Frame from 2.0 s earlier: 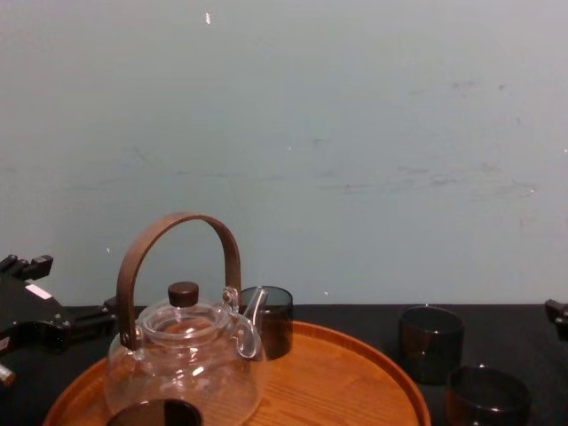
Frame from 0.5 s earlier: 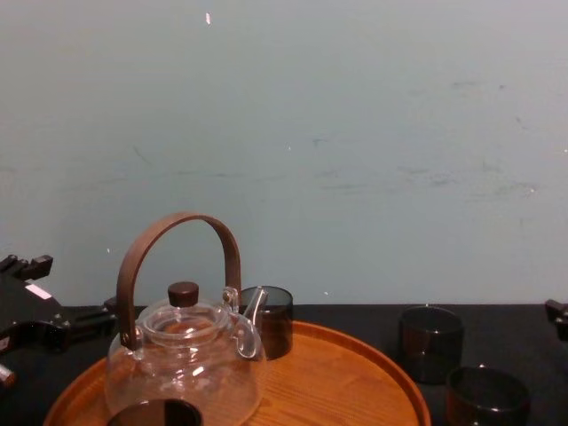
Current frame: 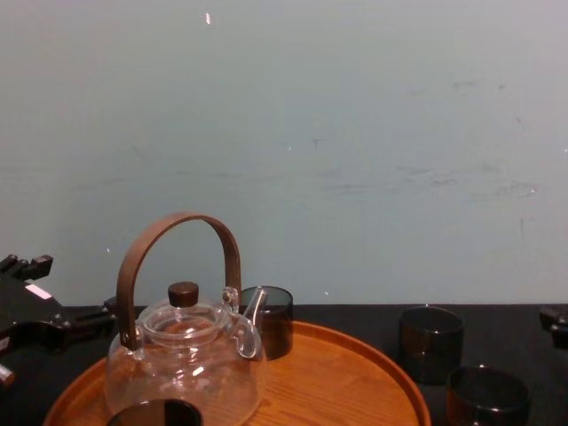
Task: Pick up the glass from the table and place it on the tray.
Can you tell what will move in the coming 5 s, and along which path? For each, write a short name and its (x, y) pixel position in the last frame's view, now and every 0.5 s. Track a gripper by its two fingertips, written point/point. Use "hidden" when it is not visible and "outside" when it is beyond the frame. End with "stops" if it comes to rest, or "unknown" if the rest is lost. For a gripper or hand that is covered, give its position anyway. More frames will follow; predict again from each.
right gripper: (543, 318)/(566, 312) (544, 346)/(566, 339) (525, 386)/(547, 379) (506, 424)/(527, 418) (503, 424)/(528, 410) (500, 424)/(528, 402) (491, 424)/(525, 394) (467, 422)/(509, 387) (455, 416)/(500, 379) (450, 415)/(496, 378) (448, 414)/(494, 379)

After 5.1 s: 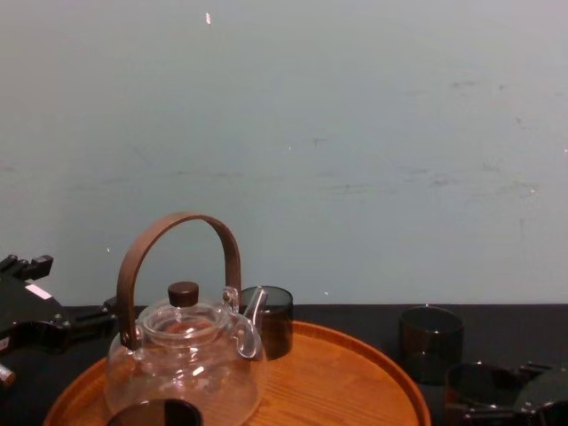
smoky glass cup: (485, 411) (493, 395) (477, 371) (436, 355) (401, 345) (365, 335) (342, 332) (331, 341) (333, 353) (335, 359) (335, 361)
right gripper: (448, 414)/(493, 379) (458, 396)/(503, 362) (446, 371)/(488, 333) (407, 356)/(448, 315) (369, 347)/(413, 307) (332, 337)/(378, 300) (310, 336)/(357, 299) (301, 346)/(347, 309) (302, 356)/(346, 319) (304, 361)/(348, 326) (304, 365)/(350, 328)

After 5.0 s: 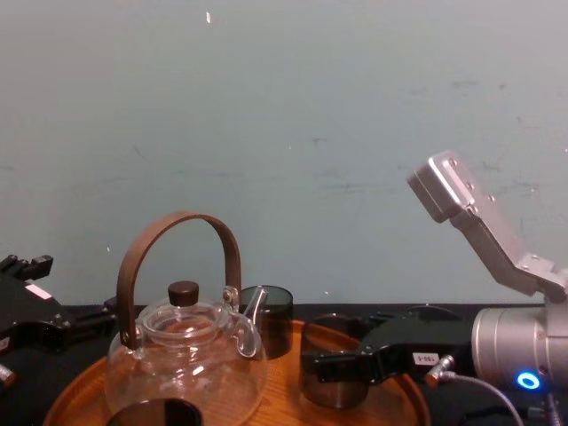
smoky glass cup: (335, 361) (335, 360) (334, 351) (337, 359) (340, 369) (341, 374) (340, 376) stops
right gripper: (304, 365)/(350, 328) (304, 364)/(350, 328) (304, 353)/(349, 319) (308, 363)/(353, 327) (310, 373)/(356, 336) (311, 377)/(356, 341) (311, 379)/(357, 341) (311, 380)/(358, 340) (327, 383)/(373, 343) (374, 388)/(417, 349) (421, 380)/(462, 345)

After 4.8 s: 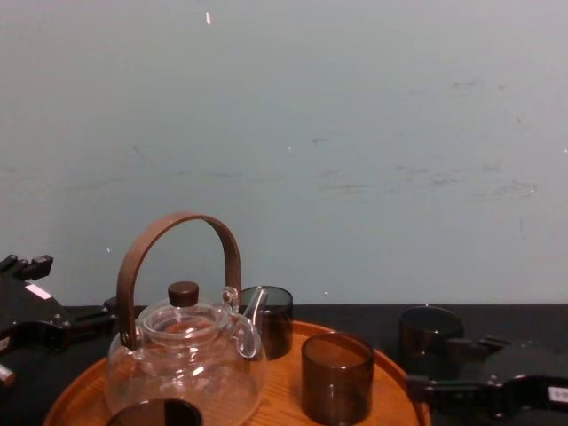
smoky glass cup: (430, 344) (430, 344) (430, 344) (430, 344) (426, 343) (419, 340) stops
right gripper: (410, 388)/(449, 350) (438, 369)/(482, 338) (445, 356)/(492, 331) (428, 347)/(475, 325) (415, 340)/(462, 319) (408, 336)/(454, 317) (412, 336)/(460, 318) (408, 335)/(455, 316) (400, 334)/(444, 316) (395, 333)/(437, 316) (393, 333)/(436, 315)

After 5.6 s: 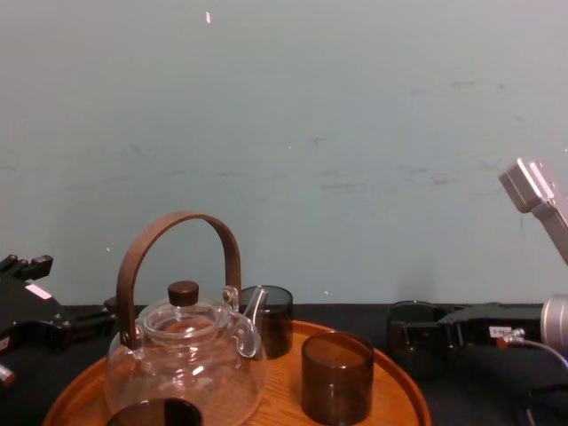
smoky glass cup: (417, 340) (428, 330) (429, 349) (431, 368) (432, 387) (377, 388) (329, 388) (312, 396) (311, 410) (311, 420) (311, 423)
right gripper: (392, 332)/(435, 315) (406, 321)/(447, 304) (408, 345)/(446, 317) (410, 368)/(446, 330) (412, 391)/(445, 343) (353, 396)/(389, 344) (302, 396)/(342, 346) (282, 404)/(322, 355) (279, 417)/(320, 370) (279, 424)/(321, 382) (279, 424)/(321, 387)

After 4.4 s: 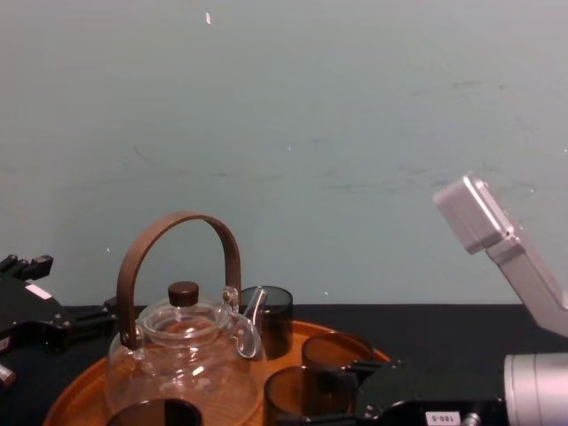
right gripper: (279, 424)/(320, 381) (279, 424)/(321, 386) (279, 424)/(322, 387) (278, 424)/(324, 383) (304, 424)/(347, 382) (388, 424)/(422, 382) (438, 362)/(480, 332) (489, 298)/(539, 283) (498, 287)/(551, 276) (496, 289)/(550, 279) (495, 290)/(550, 280)

